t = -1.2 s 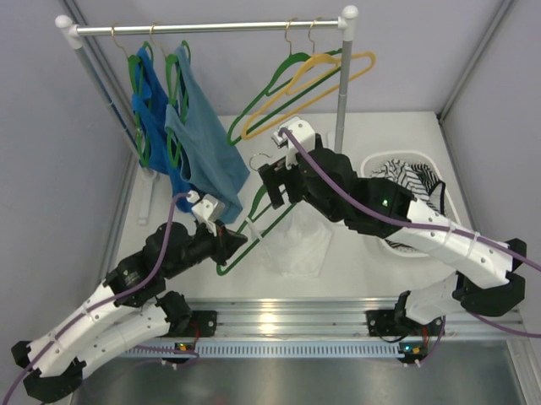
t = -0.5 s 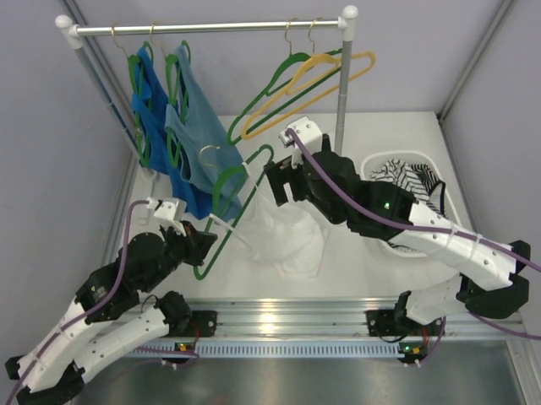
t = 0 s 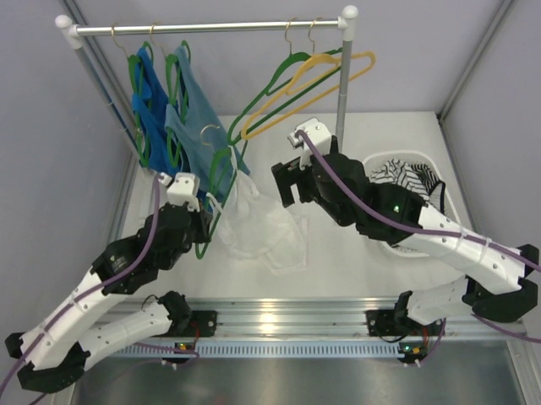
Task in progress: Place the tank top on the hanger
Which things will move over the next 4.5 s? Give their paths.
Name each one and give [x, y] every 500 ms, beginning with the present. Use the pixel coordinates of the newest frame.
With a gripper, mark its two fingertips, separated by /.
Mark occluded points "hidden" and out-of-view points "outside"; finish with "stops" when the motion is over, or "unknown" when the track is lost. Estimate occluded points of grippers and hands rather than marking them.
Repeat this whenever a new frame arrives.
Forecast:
green hanger: [221, 185] [216, 160] [221, 134] [215, 103] [215, 89] [214, 93] [215, 97] stops
white tank top: [263, 224] [257, 212] [253, 196] [240, 165] [236, 155] stops
robot's left gripper: [210, 214]/[210, 214] [206, 188]/[207, 188] [212, 160]/[213, 161] [202, 133]/[203, 133] [205, 116]/[206, 116] [201, 118]/[202, 118] [205, 125]/[206, 125] [195, 125]/[210, 125] [208, 158]/[220, 161] [233, 215]/[241, 217]
robot's right gripper: [277, 178]/[310, 160] [292, 180]/[325, 164] [299, 182]/[332, 167] [301, 185]/[334, 170] [304, 184]/[337, 169] [307, 186]/[340, 172] [307, 188]/[340, 174] [306, 189]/[339, 175] [306, 200]/[339, 186] [312, 222]/[344, 211]

